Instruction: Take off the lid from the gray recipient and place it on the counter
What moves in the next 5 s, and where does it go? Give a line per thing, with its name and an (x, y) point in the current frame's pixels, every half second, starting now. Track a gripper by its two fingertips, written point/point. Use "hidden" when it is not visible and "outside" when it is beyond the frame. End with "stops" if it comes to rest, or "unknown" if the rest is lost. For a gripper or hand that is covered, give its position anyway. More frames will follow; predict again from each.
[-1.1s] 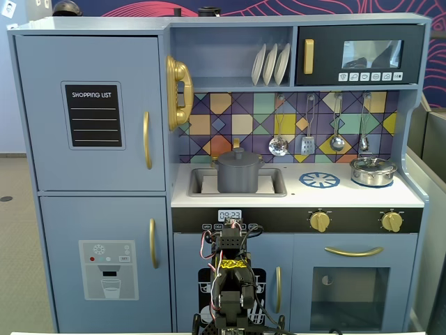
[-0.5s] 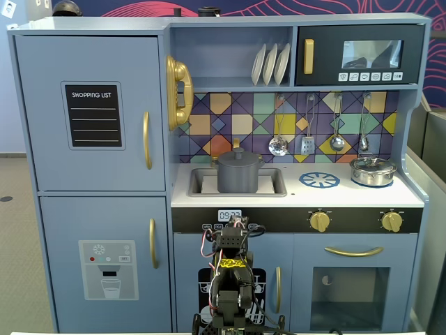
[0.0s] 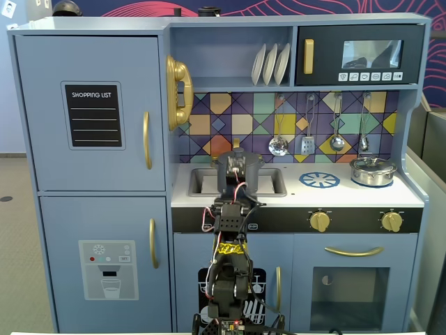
gray pot lid: (238, 158) (238, 158) (238, 158) (238, 158) (238, 156) (255, 152) (282, 152) (303, 170) (315, 185) stops
black robot gripper: (234, 190)/(240, 190) (230, 166)/(245, 165) (233, 158)/(258, 156) (235, 153)/(252, 152) (236, 150)/(244, 149) (252, 145)/(259, 146) (279, 145)/(286, 145) (299, 163)/(306, 164) (312, 178)/(319, 179) (312, 177)/(321, 178) (302, 167)/(314, 168)

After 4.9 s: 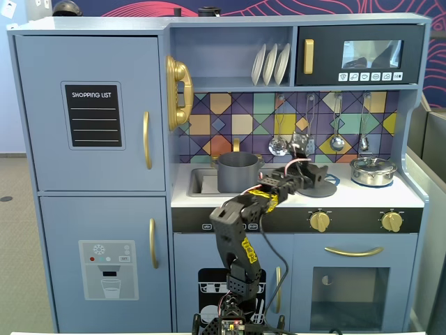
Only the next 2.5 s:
black robot gripper: (314, 167)/(327, 167) (264, 188)/(273, 188) (238, 233)/(245, 233) (234, 255)/(239, 255) stops

